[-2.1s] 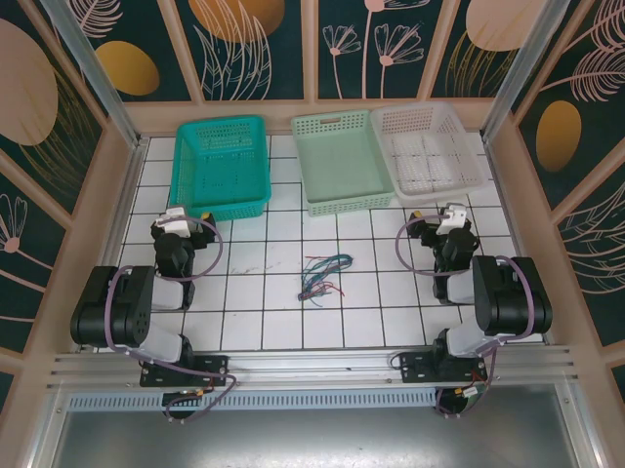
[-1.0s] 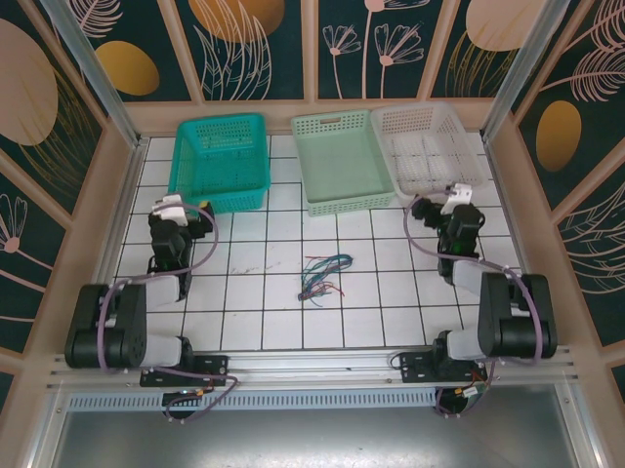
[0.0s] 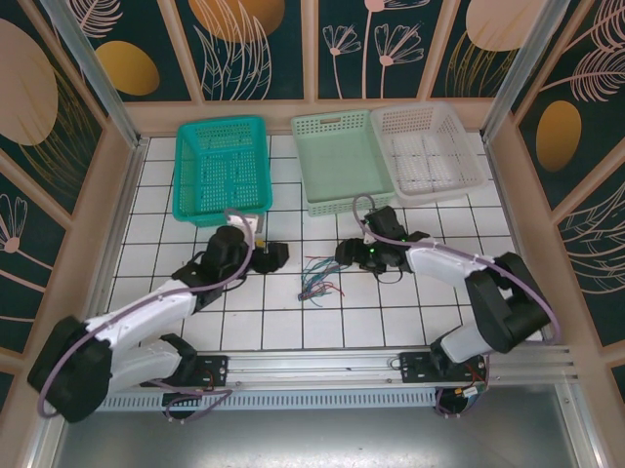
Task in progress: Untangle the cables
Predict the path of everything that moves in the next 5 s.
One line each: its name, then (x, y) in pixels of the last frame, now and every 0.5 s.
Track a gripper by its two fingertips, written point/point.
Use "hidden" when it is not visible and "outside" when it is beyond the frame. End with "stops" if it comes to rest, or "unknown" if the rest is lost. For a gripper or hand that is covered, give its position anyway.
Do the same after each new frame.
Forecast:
dark red cable: (321, 277) (326, 274) (330, 270) (332, 266) (331, 262) (331, 257) (335, 257) (338, 258) (337, 260) (339, 256) (341, 252)
red cable: (324, 279) (330, 276) (335, 274) (338, 271) (339, 268) (341, 265) (351, 269) (349, 268) (349, 271) (351, 268) (354, 265)
blue cable: (323, 275) (325, 272) (327, 269) (328, 268) (327, 268) (326, 268) (337, 275) (335, 273) (337, 277) (340, 274) (342, 270)
green cable: (325, 274) (327, 272) (329, 271) (331, 270) (333, 269) (335, 269) (345, 277) (344, 274) (347, 278) (349, 274) (351, 271)
robot's left gripper: (262, 243)/(285, 246) (297, 264)/(310, 267) (313, 255)/(323, 258) (317, 246)/(327, 249) (322, 240)/(333, 244) (325, 244)/(326, 244) (316, 231)/(317, 231) (317, 229)/(332, 233) (326, 230)/(337, 237) (317, 235)/(329, 235) (325, 227)/(330, 216)
robot's right gripper: (338, 258)/(357, 263) (340, 263)/(341, 263) (342, 245)/(342, 245) (343, 241)/(344, 242) (339, 235)/(340, 235) (337, 242)/(337, 242) (349, 249)/(349, 249) (343, 248)/(343, 247) (343, 255)/(343, 254) (350, 248)/(350, 248) (354, 244)/(354, 244)

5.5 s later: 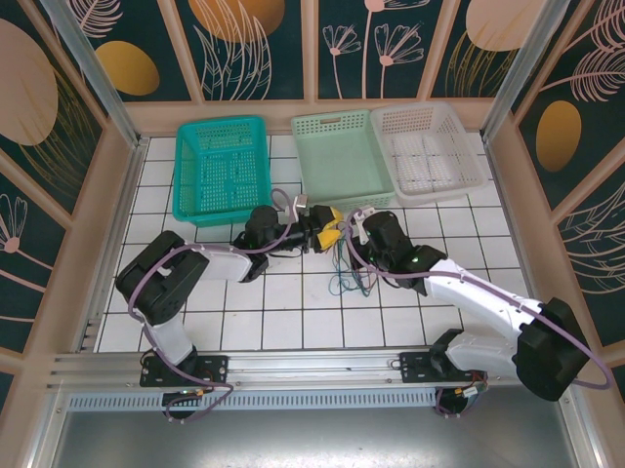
dark red cable: (343, 248) (343, 246) (343, 245) (342, 244) (340, 243) (338, 239) (332, 220) (321, 200) (308, 186) (293, 159) (280, 131)
robot's left gripper: (339, 232)/(341, 217) (341, 231)/(342, 217) (340, 232)/(341, 218) (339, 231)/(340, 218) (340, 225)/(340, 217) (339, 220)/(339, 219) (337, 202)/(338, 201) (325, 184)/(326, 184) (303, 161)/(304, 161) (301, 156)/(302, 156) (296, 117)/(296, 117)
robot's right gripper: (351, 242)/(352, 242) (348, 239)/(348, 239) (353, 239)/(354, 239) (348, 243)/(348, 243) (346, 245)/(347, 245) (345, 250)/(359, 246) (347, 263)/(370, 257) (353, 270)/(369, 269) (362, 259)/(385, 260) (346, 232)/(366, 234) (319, 224)/(340, 219)

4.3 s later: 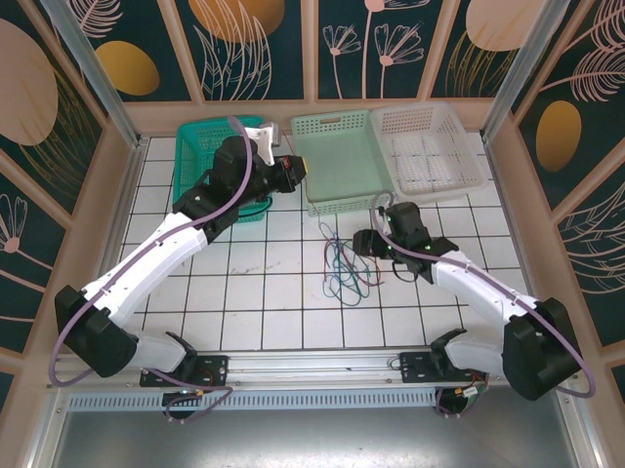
dark red cable: (303, 179) (279, 129) (282, 134) (285, 140) (265, 154) (240, 170) (226, 182) (226, 186) stops
red cable: (348, 262) (348, 262) (348, 262) (348, 262) (348, 262) (348, 262) (348, 262) (348, 262) (347, 260) (342, 250) (331, 223)
blue cable: (339, 261) (339, 262) (339, 262) (339, 262) (339, 262) (339, 262) (339, 262) (339, 262) (338, 262) (331, 256) (311, 239)
green cable: (348, 274) (348, 274) (348, 274) (348, 274) (348, 274) (348, 274) (348, 274) (348, 274) (346, 273) (339, 266) (324, 247)
robot's left gripper: (303, 162)/(304, 162) (292, 117)/(293, 117) (298, 118)/(299, 118) (307, 125)/(308, 125) (228, 87)/(229, 87) (224, 114)/(225, 114) (226, 152)/(229, 152) (215, 169)/(246, 162) (225, 161)/(255, 151) (256, 176)/(283, 171) (299, 193)/(317, 193)
robot's right gripper: (358, 241)/(382, 242) (333, 232)/(354, 231) (317, 209)/(341, 203) (316, 191)/(341, 182) (332, 206)/(357, 200) (342, 228)/(367, 223) (349, 240)/(368, 236) (363, 258)/(382, 257) (369, 272)/(382, 271) (366, 246)/(366, 246) (349, 216)/(350, 216)

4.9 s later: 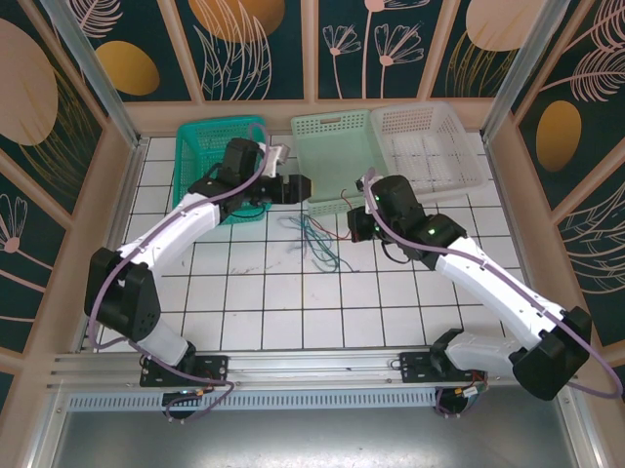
red cable: (332, 223) (328, 219) (324, 220) (319, 220) (316, 224) (315, 217) (313, 212) (310, 209) (302, 210) stops
blue cable: (312, 240) (307, 238) (300, 239) (293, 241) (293, 251) (298, 260) (305, 257) (313, 253) (316, 255) (300, 259) (302, 258)
robot's left gripper: (292, 188)/(311, 188) (303, 199)/(320, 204) (332, 209)/(342, 227) (328, 222)/(338, 238) (338, 228)/(339, 229) (338, 214)/(338, 214) (334, 203)/(335, 204) (327, 198)/(328, 198) (312, 196)/(313, 196) stops
robot's right gripper: (351, 217)/(351, 217) (344, 209)/(344, 209) (335, 214)/(336, 214) (338, 208)/(338, 208) (335, 210)/(344, 210) (349, 240)/(367, 243) (329, 247)/(351, 250) (348, 251)/(351, 252) (356, 250)/(362, 252) (341, 259)/(364, 259) (328, 265)/(350, 255)

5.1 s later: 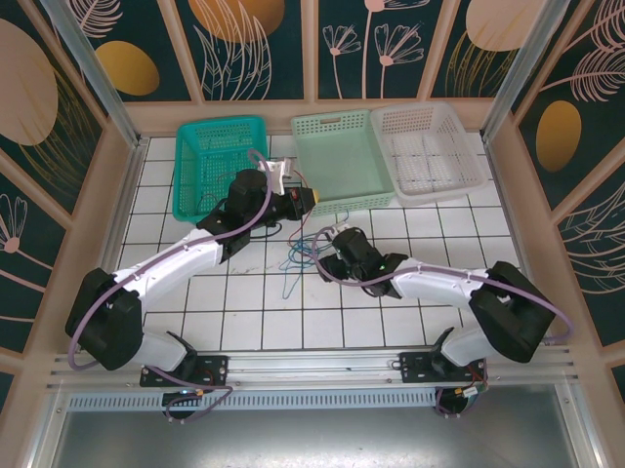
red cable: (299, 208) (302, 206) (304, 206) (290, 205) (272, 204) (254, 204) (266, 191) (273, 185) (276, 186) (276, 189) (278, 198)
blue cable: (302, 257) (305, 256) (308, 254) (326, 262) (329, 263) (331, 264) (336, 270) stops
green cable: (317, 245) (319, 245) (322, 245) (331, 249) (333, 250) (336, 252) (341, 254) stops
robot's left gripper: (316, 194)/(316, 194) (317, 188)/(318, 187) (318, 191)/(319, 190) (293, 176)/(293, 176) (273, 181)/(274, 181) (270, 167)/(271, 167) (265, 152)/(266, 151) (262, 149)/(262, 149) (266, 150)/(267, 149) (262, 157)/(263, 157) (250, 175)/(250, 175)
robot's right gripper: (323, 262)/(345, 252) (307, 260)/(327, 247) (314, 245)/(316, 243) (332, 254)/(333, 253) (342, 256)/(343, 256) (327, 251)/(354, 244) (322, 231)/(350, 231) (317, 226)/(342, 228) (295, 214)/(317, 217) (308, 195)/(309, 195) (344, 206)/(344, 207)

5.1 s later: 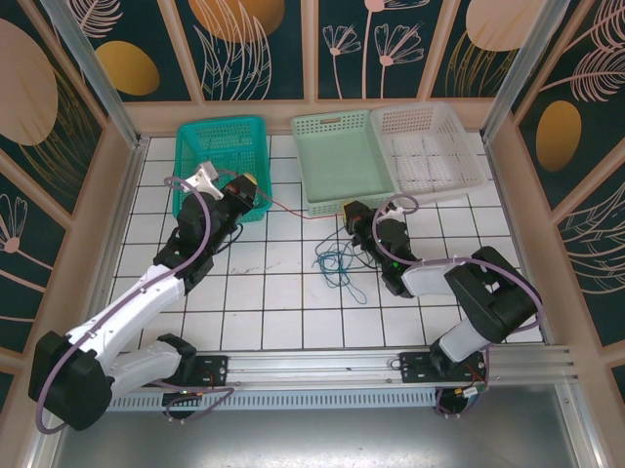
red cable: (278, 200) (256, 161) (224, 154) (214, 172) (218, 177) stops
blue cable: (338, 270) (338, 270) (338, 270) (338, 270) (338, 270) (338, 270) (341, 271) (345, 272) (349, 275) stops
robot's left gripper: (249, 177)/(250, 177) (229, 121)/(230, 120) (212, 105)/(213, 104) (227, 150)/(228, 150) (224, 169)/(245, 164) (218, 158)/(249, 153) (281, 215)/(305, 220) (305, 232)/(323, 243) (317, 240)/(333, 251) (333, 252)/(345, 263) (341, 260)/(344, 263)
robot's right gripper: (345, 202)/(345, 203) (317, 161)/(330, 175) (355, 214)/(377, 223) (364, 238)/(386, 245) (372, 250)/(395, 254) (367, 243)/(389, 246) (368, 238)/(379, 239) (374, 234)/(374, 234) (374, 231)/(374, 231) (376, 223)/(377, 223) (377, 229)/(378, 229)

